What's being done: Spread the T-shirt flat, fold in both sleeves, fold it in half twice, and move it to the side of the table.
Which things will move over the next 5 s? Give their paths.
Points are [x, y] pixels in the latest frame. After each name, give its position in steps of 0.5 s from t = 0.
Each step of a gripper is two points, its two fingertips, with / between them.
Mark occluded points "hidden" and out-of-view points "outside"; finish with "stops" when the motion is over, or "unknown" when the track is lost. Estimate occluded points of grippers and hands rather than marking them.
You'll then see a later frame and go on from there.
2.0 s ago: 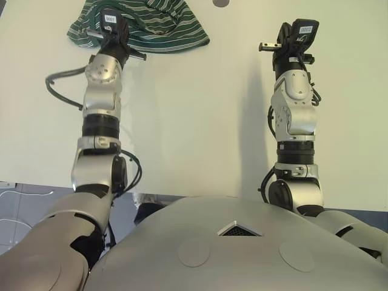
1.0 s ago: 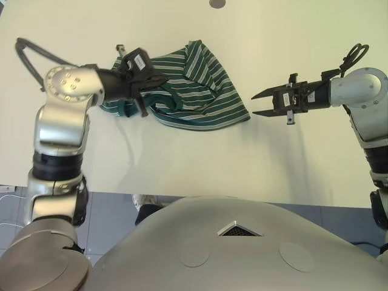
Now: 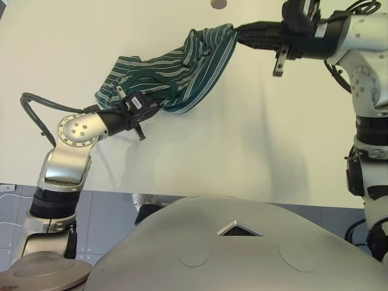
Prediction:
green striped T-shirt: [170, 74] [174, 68] [180, 56] [190, 33] [201, 12] [208, 21] [207, 68] [207, 86] [209, 85] stops
left gripper: [161, 104]/[162, 107] [176, 101]/[181, 109] [183, 92]/[185, 96] [180, 72]/[181, 76] outside outside [153, 95]/[154, 105] [151, 85]/[153, 94] [149, 69]/[152, 76] [144, 54]/[147, 58] [140, 50]/[143, 53]
right gripper: [235, 30]/[235, 36] [228, 7]/[228, 11] [226, 0]/[226, 2] outside outside outside [270, 94]/[269, 106] [277, 82]/[276, 92] [289, 63]/[287, 68] [270, 53]/[268, 56] [239, 58]/[238, 61]

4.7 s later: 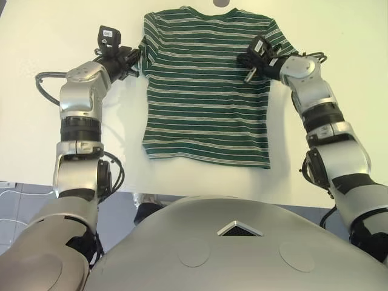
green striped T-shirt: [210, 84] [212, 84] [214, 84] [215, 84] [216, 84] [217, 85] [217, 85] [216, 86] [215, 89] [214, 94] [215, 94]
left gripper: [139, 50]/[142, 53] [141, 50]/[143, 53] [142, 51]/[145, 54] [142, 45]/[145, 49] [173, 32]/[176, 36] [178, 22]/[183, 26] [152, 17]/[161, 21] [148, 55]/[156, 64] [147, 92]/[153, 107] [154, 148]/[155, 160] [161, 129]/[161, 132]
right gripper: [238, 56]/[237, 59] [239, 59]/[238, 62] [240, 61]/[239, 64] [252, 35]/[249, 38] [285, 20]/[280, 23] [296, 39]/[291, 42] [292, 57]/[290, 61] [279, 57]/[276, 68] [273, 110]/[271, 126] [271, 153]/[272, 162] [271, 117]/[271, 120]

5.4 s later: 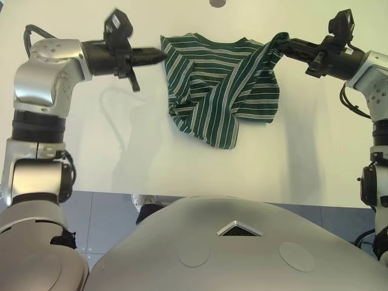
green striped T-shirt: [221, 85] [219, 86] [217, 86] [218, 80] [217, 70] [219, 71] [229, 89] [217, 92] [197, 90] [189, 88] [190, 87]
left gripper: [167, 54]/[167, 56] [192, 116]/[193, 124] [202, 131]/[202, 137] [191, 72]/[193, 76] [163, 48]/[165, 51] [194, 98]/[195, 101] [212, 97]/[212, 100] [198, 81]/[198, 84] [171, 61]/[172, 63] [157, 74]/[157, 79] [154, 116]/[154, 126]
right gripper: [279, 44]/[278, 48] [265, 58]/[264, 63] [256, 68]/[255, 72] [268, 55]/[267, 59] [259, 49]/[258, 53] [236, 76]/[236, 79] [223, 71]/[223, 74] [223, 79]/[223, 82] [229, 91]/[229, 96] [227, 104]/[229, 110] [217, 117]/[222, 127]

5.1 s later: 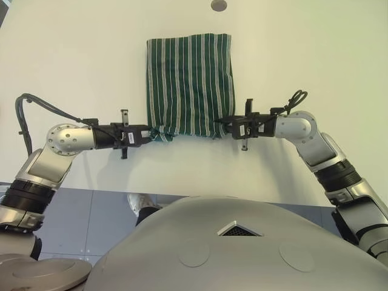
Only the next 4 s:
green striped T-shirt: [190, 87] [196, 82] [194, 81] [192, 80] [191, 79] [192, 76] [192, 72] [279, 74] [364, 83]
left gripper: [153, 127]/[153, 139] [158, 72]/[158, 76] [159, 77]/[160, 80] [161, 82]/[162, 85] [162, 85]/[163, 88] [162, 85]/[162, 88] [150, 57]/[152, 59] [133, 42]/[136, 43] [130, 35]/[132, 35]
right gripper: [215, 121]/[221, 131] [231, 69]/[231, 73] [222, 61]/[222, 66] [213, 53]/[212, 58] [210, 48]/[209, 52] [223, 46]/[222, 49] [215, 61]/[214, 64] [281, 82]/[280, 86] outside

